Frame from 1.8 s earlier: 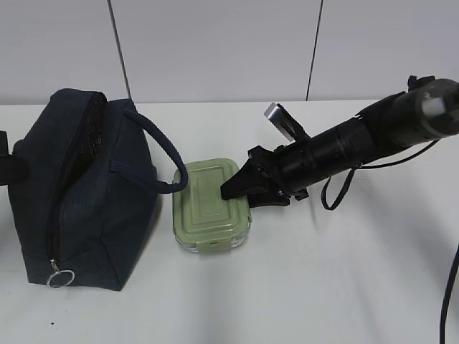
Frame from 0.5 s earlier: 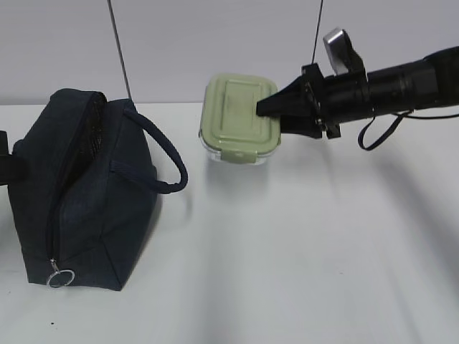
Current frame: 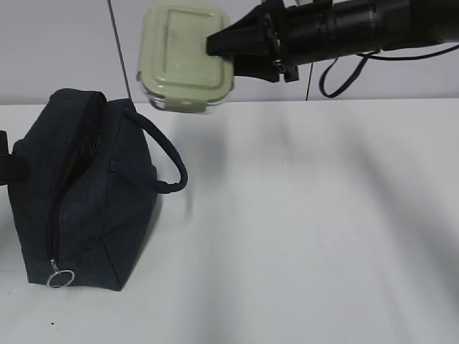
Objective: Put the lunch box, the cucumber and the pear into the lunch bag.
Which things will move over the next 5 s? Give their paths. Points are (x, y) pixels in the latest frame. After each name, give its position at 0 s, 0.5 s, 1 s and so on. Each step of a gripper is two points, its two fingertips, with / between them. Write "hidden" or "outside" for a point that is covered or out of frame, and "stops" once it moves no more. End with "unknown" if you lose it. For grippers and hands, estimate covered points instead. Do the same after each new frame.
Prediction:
green-lidded lunch box: (186, 57) (74, 76) (103, 138) (116, 172) (101, 181) (99, 182) (101, 183) (131, 174) (162, 165) (192, 162) (219, 171)
dark blue lunch bag: (86, 190) (86, 190) (90, 191) (92, 190) (90, 190) (89, 190) (92, 189) (126, 177) (160, 166) (193, 160) (219, 166)
robot's left gripper: (23, 171)/(23, 171) (23, 170)/(23, 170) (21, 168)/(22, 168) (22, 167)/(22, 167) (21, 166)/(21, 166) (21, 166)/(21, 166) (21, 166)/(21, 166) (22, 166)/(22, 166) (57, 155)/(57, 155) (139, 128)/(139, 128) (166, 144)/(166, 144)
robot's right gripper: (210, 47)/(220, 64) (103, 60)/(122, 76) (123, 125)/(142, 133) (129, 157)/(153, 160) (117, 111)/(147, 118) (136, 132)/(168, 133) (140, 153)/(162, 154) (147, 158)/(148, 158) (197, 124)/(198, 124) (267, 89)/(267, 89) (280, 115)/(282, 114)

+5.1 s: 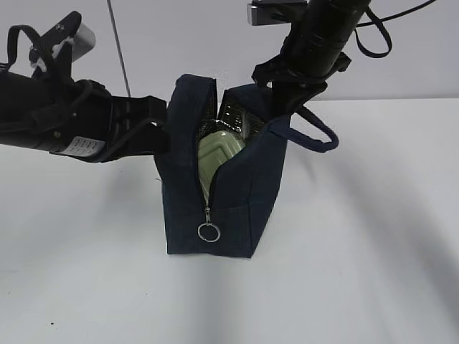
robot's left gripper: (166, 144)/(166, 144) (167, 145)/(167, 145) (167, 146)/(167, 146) (167, 155)/(176, 153) (156, 166)/(169, 168) (150, 174)/(163, 178) (149, 166)/(162, 171) (155, 165)/(168, 168) (165, 166)/(179, 167) (179, 170)/(180, 170) (181, 168)/(181, 168)
robot's right gripper: (277, 115)/(284, 113) (259, 115)/(288, 109) (273, 56)/(302, 52) (318, 84)/(350, 78) (332, 176)/(363, 167) (288, 233)/(311, 221) (282, 243)/(303, 223) (281, 234)/(302, 217) (269, 267)/(290, 250) (258, 283)/(273, 257) (229, 279)/(239, 249)

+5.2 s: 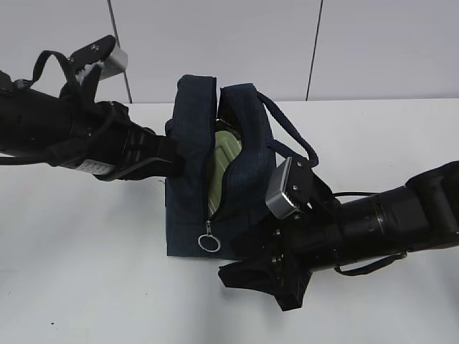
robot's left gripper: (182, 167)/(182, 167) (183, 167)/(183, 167) (183, 167)/(183, 167) (184, 167)/(184, 167) (184, 168)/(184, 168) (184, 168)/(184, 168) (184, 168)/(184, 168) (184, 167)/(184, 167) (182, 168)/(185, 168) (171, 166)/(186, 168) (175, 174)/(190, 176)
robot's right gripper: (224, 277)/(232, 250) (226, 270)/(234, 243) (222, 267)/(229, 241) (209, 277)/(216, 251) (208, 265)/(212, 249) (205, 249)/(207, 243) (206, 252)/(206, 251) (206, 243)/(207, 243) (206, 223)/(206, 222) (206, 203)/(206, 202) (204, 168)/(204, 168)

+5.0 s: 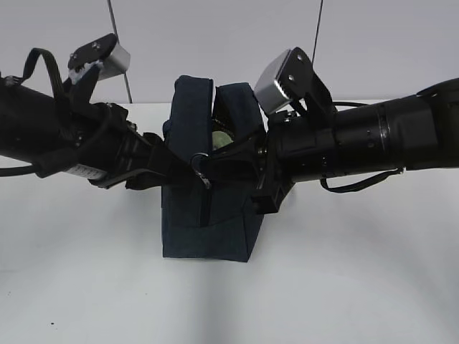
dark blue lunch bag: (215, 170) (215, 171) (215, 173) (215, 175) (214, 178) (213, 179) (213, 180) (213, 181) (210, 185) (207, 188) (204, 190)
robot's left gripper: (175, 176)/(190, 178) (182, 191)/(194, 193) (186, 191)/(187, 191) (183, 205)/(183, 205) (178, 212)/(179, 212) (176, 216)/(176, 216) (175, 217)/(175, 217) (173, 221)/(173, 221) (167, 231)/(167, 231) (158, 220)/(159, 221) (125, 155)/(144, 158)
robot's right gripper: (204, 166)/(204, 166) (201, 143)/(202, 143) (204, 123)/(204, 122) (209, 109)/(209, 108) (207, 104)/(208, 104) (201, 77)/(201, 77) (208, 60)/(208, 60) (210, 63)/(211, 63) (219, 71)/(219, 71) (219, 82)/(219, 82) (219, 82)/(219, 82)

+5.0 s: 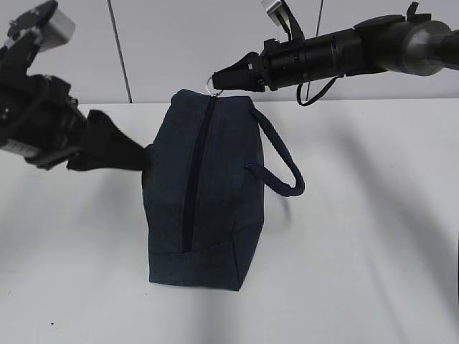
dark blue lunch bag: (204, 190) (204, 190) (204, 190) (203, 190) (202, 184) (199, 169) (202, 171) (194, 181) (191, 180) stops
robot's left gripper: (125, 155)/(144, 158) (145, 89)/(165, 86) (179, 93)/(197, 91) (193, 105)/(194, 105) (198, 99)/(199, 99) (208, 76)/(209, 75) (215, 84)/(216, 83) (207, 99)/(218, 96) (189, 91)/(204, 93) (130, 62)/(148, 62) (51, 72)/(74, 76)
robot's right gripper: (219, 82)/(219, 82) (219, 82)/(219, 82) (219, 82)/(219, 82) (219, 84)/(219, 84) (232, 83)/(232, 83) (239, 92)/(239, 92) (241, 92)/(241, 92) (243, 90)/(251, 89) (269, 100)/(280, 97) (314, 94)/(330, 90) (347, 35)/(366, 33)

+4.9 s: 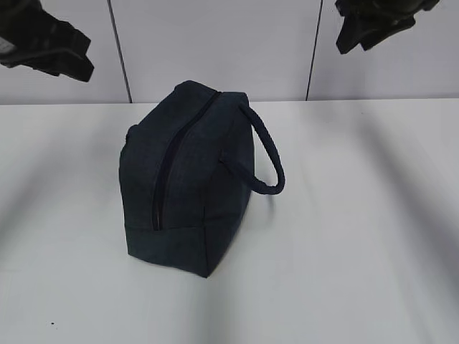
robot's left gripper: (70, 71)/(92, 75) (4, 79)/(29, 85) outside outside outside stops
robot's right gripper: (341, 51)/(360, 48) outside outside outside outside stops

